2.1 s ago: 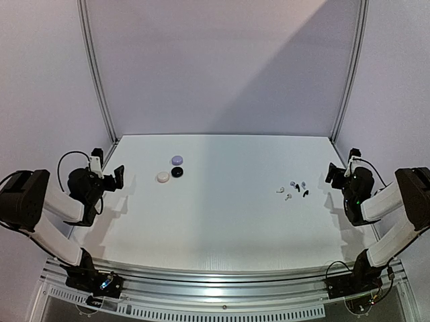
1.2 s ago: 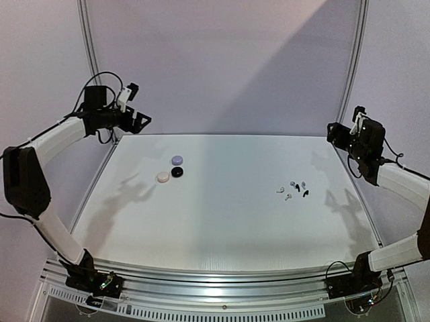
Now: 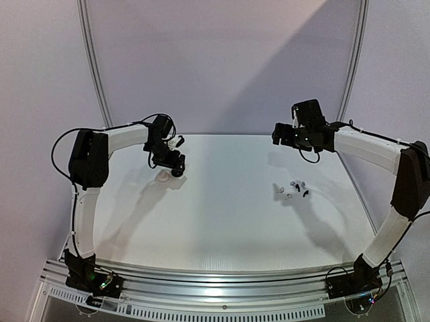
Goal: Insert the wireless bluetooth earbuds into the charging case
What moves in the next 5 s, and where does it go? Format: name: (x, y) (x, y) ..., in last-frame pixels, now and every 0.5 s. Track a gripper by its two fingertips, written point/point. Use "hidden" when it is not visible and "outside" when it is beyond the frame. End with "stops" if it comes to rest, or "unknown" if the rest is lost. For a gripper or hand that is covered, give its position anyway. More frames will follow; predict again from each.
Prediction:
black charging case: (177, 172) (177, 172) (177, 169) (180, 145) (190, 131) (191, 129) (192, 130) (200, 140) (196, 134) (197, 138) (197, 138)
robot's left gripper: (169, 166)/(184, 170) (171, 171)/(184, 174) (173, 170)/(182, 173) (176, 136)/(183, 144) (190, 124)/(194, 138) (191, 120)/(196, 135) (189, 118)/(197, 140) (186, 137)/(183, 156) (193, 139)/(191, 148) stops
robot's right gripper: (273, 135)/(296, 140) (273, 135)/(295, 141) (272, 132)/(295, 137) (254, 118)/(272, 124) (196, 119)/(211, 121) (191, 125)/(201, 126) (191, 129)/(195, 129) (202, 141)/(204, 137) (198, 137)/(198, 132) (198, 141)/(199, 135) (198, 142)/(199, 134)

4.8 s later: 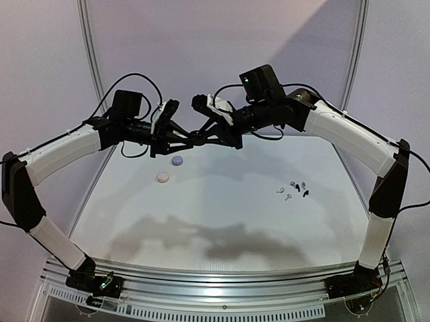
black charging case: (198, 138) (197, 140) (192, 123) (191, 121) (191, 121) (191, 119) (193, 118) (193, 122) (193, 126) (194, 131) (195, 135)
robot's left gripper: (194, 140)/(193, 145) (194, 143)/(193, 147) (190, 129)/(190, 134) (190, 127)/(189, 132) (190, 127)/(189, 131) (191, 127)/(189, 141) (192, 128)/(190, 139) (192, 128)/(191, 133) (192, 130)/(191, 135) (193, 134)/(192, 140) (193, 140)/(193, 146)
robot's right gripper: (198, 141)/(199, 135) (195, 146)/(201, 124) (200, 128)/(203, 120) (199, 120)/(199, 116) (194, 129)/(195, 123) (195, 127)/(195, 123) (197, 126)/(198, 121) (196, 133)/(197, 128) (194, 134)/(197, 119) (194, 133)/(198, 119) (194, 130)/(199, 117)

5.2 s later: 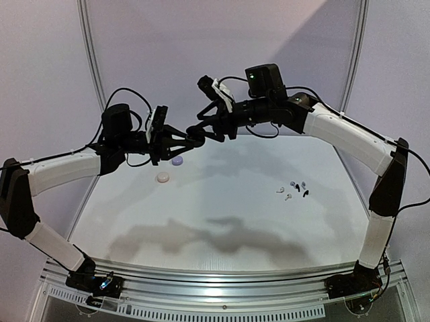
black charging case: (196, 136) (194, 134) (192, 131) (190, 129) stops
black earbud: (306, 193) (306, 193) (306, 193) (306, 193) (306, 193) (306, 193) (306, 192) (307, 193) (308, 210) (315, 219) (314, 219)
robot's left gripper: (193, 140)/(193, 146) (193, 138)/(193, 143) (189, 133)/(190, 137) (188, 134)/(189, 139) stops
robot's right gripper: (193, 131)/(199, 118) (190, 122)/(195, 108) (265, 105)/(281, 109) (303, 167)/(316, 169) (305, 185)/(313, 186) (306, 190)/(310, 191) (306, 190)/(308, 190) (307, 187)/(309, 187) (308, 178)/(308, 178) (313, 187)/(315, 188) (313, 206)/(319, 207)

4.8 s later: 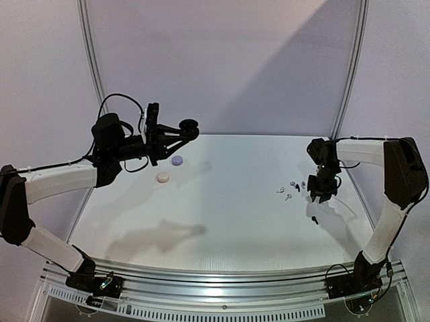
black charging case: (189, 129) (189, 131) (189, 133) (188, 133) (188, 134) (188, 134) (193, 122) (203, 113) (203, 109) stops
black earbud: (314, 219) (314, 219) (314, 219) (314, 219) (314, 219) (314, 218) (290, 141) (226, 96) (208, 92) (204, 96) (200, 101)
robot's left gripper: (187, 134)/(188, 139) (187, 135)/(188, 140) (187, 137)/(188, 142) (186, 137)/(187, 142) (186, 138)/(187, 144) (186, 138)/(187, 143) (186, 125)/(189, 130) (203, 119)/(207, 124) (200, 114)/(205, 119) (199, 112)/(204, 116) (198, 111)/(203, 115)
robot's right gripper: (314, 200)/(320, 201) (308, 208)/(318, 211) (308, 216)/(319, 215) (309, 218)/(316, 217) (310, 219)/(316, 218) (311, 219)/(315, 218) (294, 143)/(297, 144) (220, 83)/(224, 84) (206, 90)/(210, 91) (200, 96)/(204, 97) (201, 100)/(205, 100)

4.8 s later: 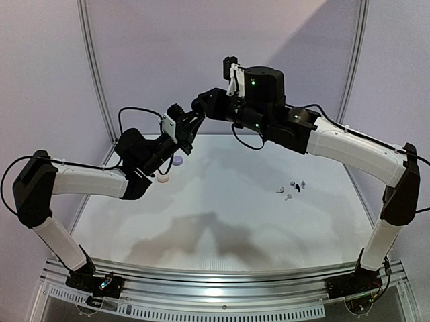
black charging case: (200, 107) (200, 107) (200, 107) (200, 108) (200, 110) (200, 110) (198, 109) (198, 112) (200, 121) (198, 120) (196, 119)
black earbud: (200, 101) (200, 102) (200, 104) (201, 107) (202, 110) (202, 111) (200, 111) (200, 114) (203, 122) (201, 121) (199, 120)
robot's left gripper: (198, 111)/(203, 116) (198, 111)/(203, 116) (198, 111)/(203, 116) (197, 113)/(202, 117) (197, 114)/(202, 118) (198, 114)/(203, 119) (197, 113)/(202, 118) (195, 118)/(199, 122) (198, 125)/(202, 130) (196, 125)/(200, 129) (194, 124)/(197, 128)
robot's right gripper: (199, 98)/(203, 99) (201, 100)/(206, 101) (202, 100)/(206, 101) (201, 106)/(205, 107) (202, 106)/(206, 107) (202, 106)/(208, 107) (203, 103)/(211, 104) (222, 80)/(236, 83) (287, 149)/(296, 150) (295, 176)/(302, 176) (296, 183)/(302, 183)

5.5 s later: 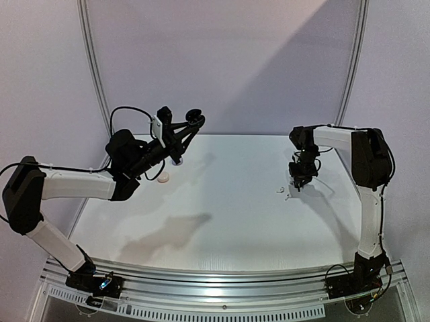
black charging case: (195, 118) (195, 118) (195, 118) (195, 117) (194, 115) (192, 111) (191, 111) stops
black earbud: (298, 188) (298, 188) (298, 188) (277, 150) (252, 112) (205, 93) (188, 104) (187, 108) (186, 109) stops
robot's left gripper: (193, 123)/(197, 128) (193, 124)/(197, 128) (193, 123)/(196, 128) (192, 123)/(196, 127) (192, 120)/(196, 124) (190, 116)/(195, 120) (189, 116)/(194, 119) stops
robot's right gripper: (296, 185)/(301, 185) (296, 187)/(300, 187) (296, 186)/(300, 186) (297, 183)/(300, 183) (247, 105)/(251, 104) (199, 85)/(203, 84) (186, 100)/(190, 98) (187, 107)/(190, 104) stops

